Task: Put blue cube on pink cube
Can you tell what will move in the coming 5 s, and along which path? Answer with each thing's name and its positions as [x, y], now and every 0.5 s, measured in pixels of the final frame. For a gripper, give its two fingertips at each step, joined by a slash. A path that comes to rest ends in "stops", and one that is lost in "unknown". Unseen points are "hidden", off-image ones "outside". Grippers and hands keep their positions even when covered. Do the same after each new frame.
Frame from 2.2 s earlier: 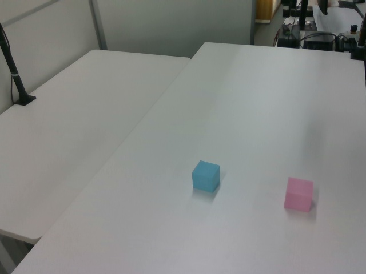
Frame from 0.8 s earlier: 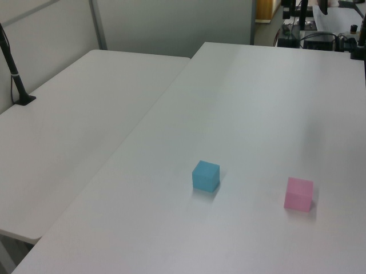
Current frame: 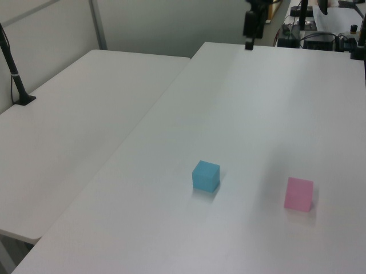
blue cube: [206, 176] [206, 176] [206, 176] [206, 176] [206, 176] [206, 176] [205, 175] [200, 165] [205, 129] [224, 98] [240, 94]
gripper: [258, 40]/[249, 51] [242, 60]/[232, 72] [231, 80]/[219, 93] [221, 121]/[210, 137] [214, 154]/[203, 171] [215, 159]/[205, 178] [216, 165]/[207, 183] [207, 169]/[200, 180] [211, 120]/[203, 131] [224, 92]/[216, 102] [247, 91]/[241, 101]

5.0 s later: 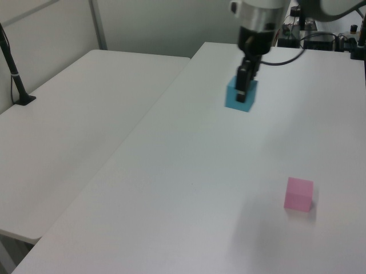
blue cube: [241, 94] [282, 104] [315, 117] [320, 144] [317, 156] [314, 159] [308, 166] [304, 173] [303, 175] [303, 178] [303, 179]
gripper: [248, 91]/[242, 101] [304, 98]/[302, 110] [319, 111]/[317, 124] [325, 140]/[324, 154] [321, 151]/[320, 165] [320, 152]/[318, 167] [312, 162]/[310, 176] [309, 168]/[307, 182] [307, 171]/[305, 184] [307, 169]/[305, 186] [306, 162]/[302, 184]

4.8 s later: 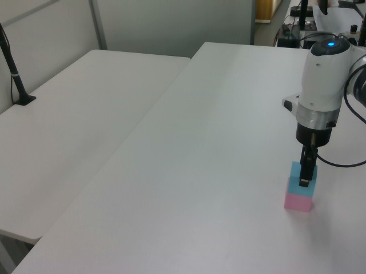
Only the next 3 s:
gripper: [307, 164]/[304, 186] [306, 144]/[302, 165] [322, 72]/[317, 91] [312, 39]/[309, 53] [307, 21]/[301, 32] [301, 23]/[294, 36] [290, 30]/[282, 42]

